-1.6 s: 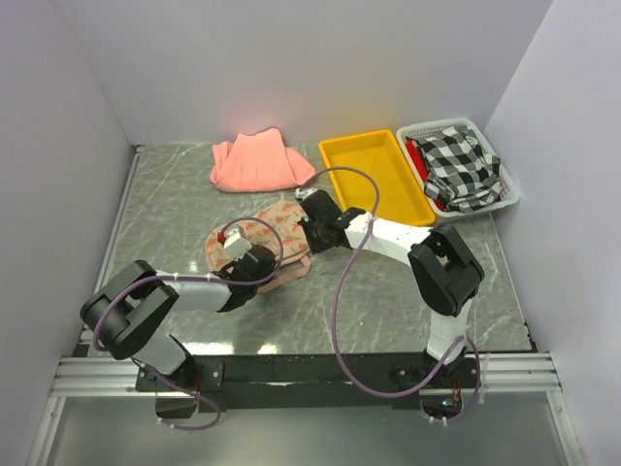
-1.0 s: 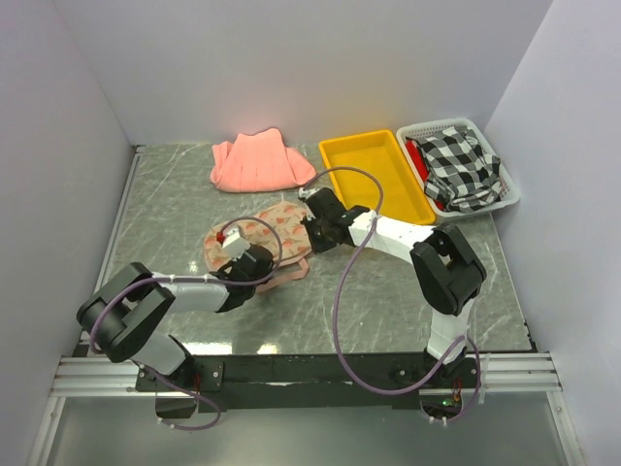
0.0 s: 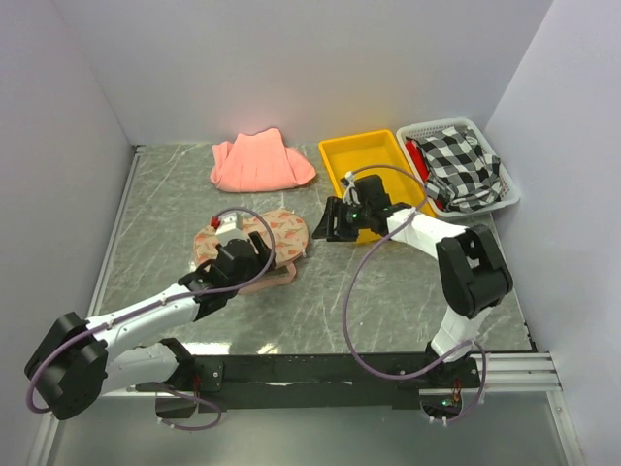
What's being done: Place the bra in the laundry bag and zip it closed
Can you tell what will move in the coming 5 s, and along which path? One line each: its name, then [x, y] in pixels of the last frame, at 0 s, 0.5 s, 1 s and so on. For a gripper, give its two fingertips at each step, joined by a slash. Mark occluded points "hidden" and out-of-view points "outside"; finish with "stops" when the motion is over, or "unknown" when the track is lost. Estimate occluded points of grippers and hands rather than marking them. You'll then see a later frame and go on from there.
peach patterned laundry bag: [250, 248] [251, 248] [251, 248] [251, 248] [251, 247] [250, 244] [249, 239] [250, 266] [242, 256] [242, 247] [240, 242]
left gripper: [254, 233]/[275, 261] [270, 237]/[289, 265] [285, 239]/[303, 268] [296, 239]/[313, 266] [305, 231]/[320, 259] [306, 231]/[319, 254] [306, 231]/[317, 250] [298, 227]/[317, 241] [294, 241]/[307, 251] [294, 255]/[301, 261] [294, 253]/[299, 256]
right gripper: [313, 237]/[329, 240] [306, 230]/[320, 235] [298, 225]/[312, 231] [296, 222]/[310, 228] [296, 221]/[309, 227] [296, 222]/[308, 229] [296, 223]/[307, 230] [305, 249]/[314, 257] [297, 243]/[307, 252] [294, 238]/[300, 243] [291, 236]/[296, 240]

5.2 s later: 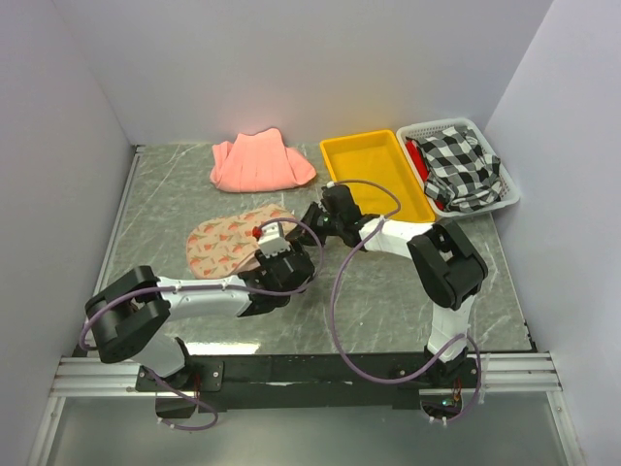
peach patterned laundry bag: [240, 242] [240, 243] [240, 243] [240, 243] [242, 244] [246, 246] [250, 248] [259, 247] [271, 243] [279, 242] [286, 240]
left gripper: [294, 247]/[299, 250] [290, 246]/[294, 249] [290, 246]/[294, 249] [290, 247]/[294, 249] [282, 257]/[286, 260] [276, 266]/[280, 269] [270, 275]/[274, 278] [280, 274]/[284, 277] [294, 269]/[298, 272] [291, 274]/[295, 277] [288, 279]/[292, 282]
right gripper: [289, 237]/[294, 241] [288, 238]/[293, 242] [287, 239]/[291, 243] [285, 239]/[290, 243] [288, 238]/[293, 242] [291, 232]/[302, 239] [293, 225]/[312, 236] [298, 231]/[319, 246] [301, 239]/[317, 253] [300, 234]/[311, 244] [298, 229]/[305, 234]

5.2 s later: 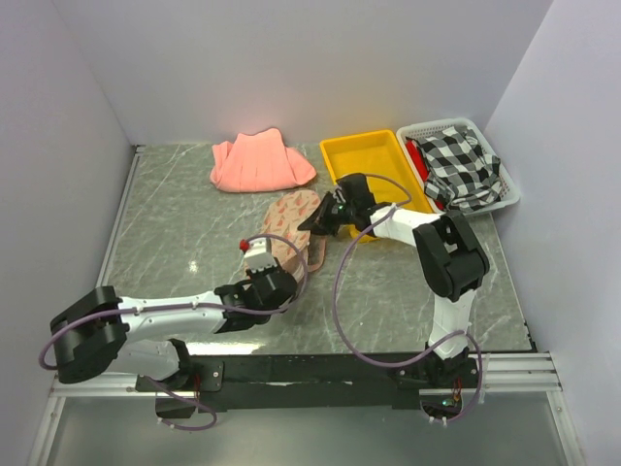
left gripper: [287, 282]/[291, 284] [288, 278]/[291, 280] [288, 274]/[292, 276] [288, 269]/[292, 272] [289, 265]/[293, 268] [289, 261]/[293, 264] [289, 257]/[293, 260] [290, 253]/[294, 256] [291, 250]/[295, 253] [295, 247]/[299, 250] [299, 245]/[303, 247]

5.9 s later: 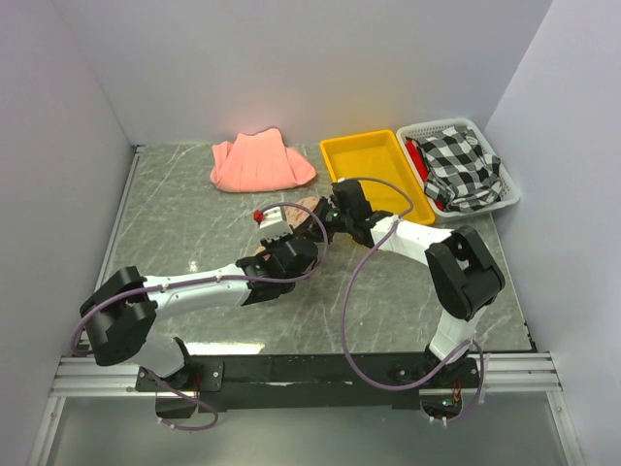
peach patterned laundry bag: [286, 235] [285, 236] [285, 237] [285, 235] [286, 235] [287, 237] [283, 239] [280, 240] [277, 242] [274, 244] [270, 246]
left gripper: [307, 240]/[310, 243] [297, 247]/[301, 250] [289, 257]/[293, 260] [286, 273]/[290, 276] [297, 278]/[300, 281] [310, 270]/[315, 274] [303, 266]/[311, 272] [296, 262]/[308, 271] [289, 258]/[304, 269] [283, 254]/[301, 268] [276, 250]/[297, 266]
right gripper: [291, 232]/[296, 236] [290, 231]/[295, 234] [292, 229]/[297, 233] [297, 226]/[306, 231] [300, 231]/[314, 240] [302, 240]/[318, 255] [300, 244]/[316, 258] [298, 248]/[313, 261] [296, 252]/[311, 265] [295, 256]/[308, 268] [293, 259]/[306, 271]

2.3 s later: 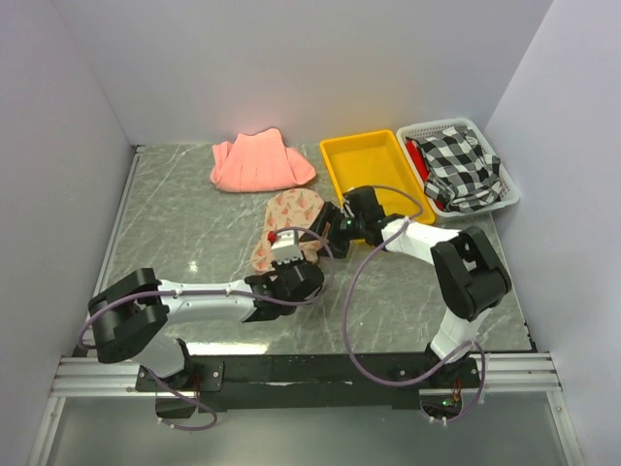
peach patterned laundry bag: [288, 236] [285, 238] [282, 240] [278, 241] [275, 243] [272, 245] [268, 247] [265, 249] stops
left gripper: [312, 272]/[316, 275] [306, 268]/[313, 273] [299, 264]/[309, 272] [292, 260]/[306, 270] [286, 256]/[302, 268] [279, 252]/[299, 267] [272, 248]/[295, 265] [265, 244]/[291, 264] [259, 241]/[287, 264] [252, 249]/[277, 282] [238, 252]/[265, 284]
right gripper: [303, 239]/[319, 253] [301, 243]/[317, 257] [299, 246]/[314, 260] [297, 250]/[312, 263] [295, 254]/[309, 267] [294, 258]/[307, 270] [292, 262]/[305, 273] [290, 265]/[302, 277] [289, 269]/[301, 279] [292, 259]/[310, 264] [286, 241]/[302, 246]

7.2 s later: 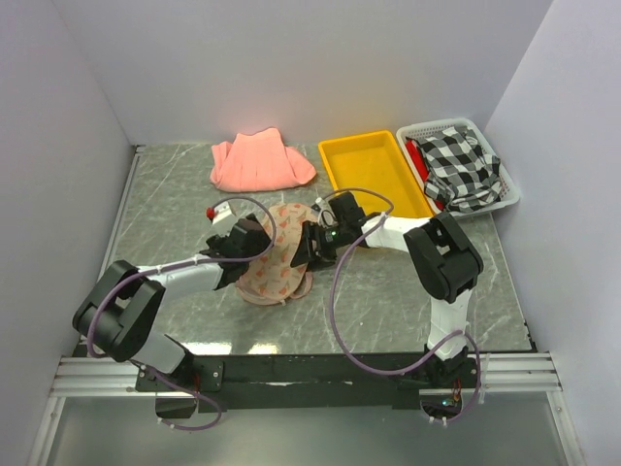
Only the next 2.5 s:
peach patterned laundry bag: [277, 253] [276, 253] [274, 252] [270, 246] [272, 238] [274, 231]
left gripper: [251, 215]/[271, 242] [252, 211]/[271, 239] [253, 213]/[272, 241] [238, 200]/[262, 230] [245, 232]/[269, 262] [253, 262]/[275, 292]
right gripper: [291, 265]/[309, 269] [287, 267]/[303, 274] [279, 261]/[297, 268] [281, 257]/[286, 258] [277, 244]/[283, 246] [274, 233]/[279, 235]

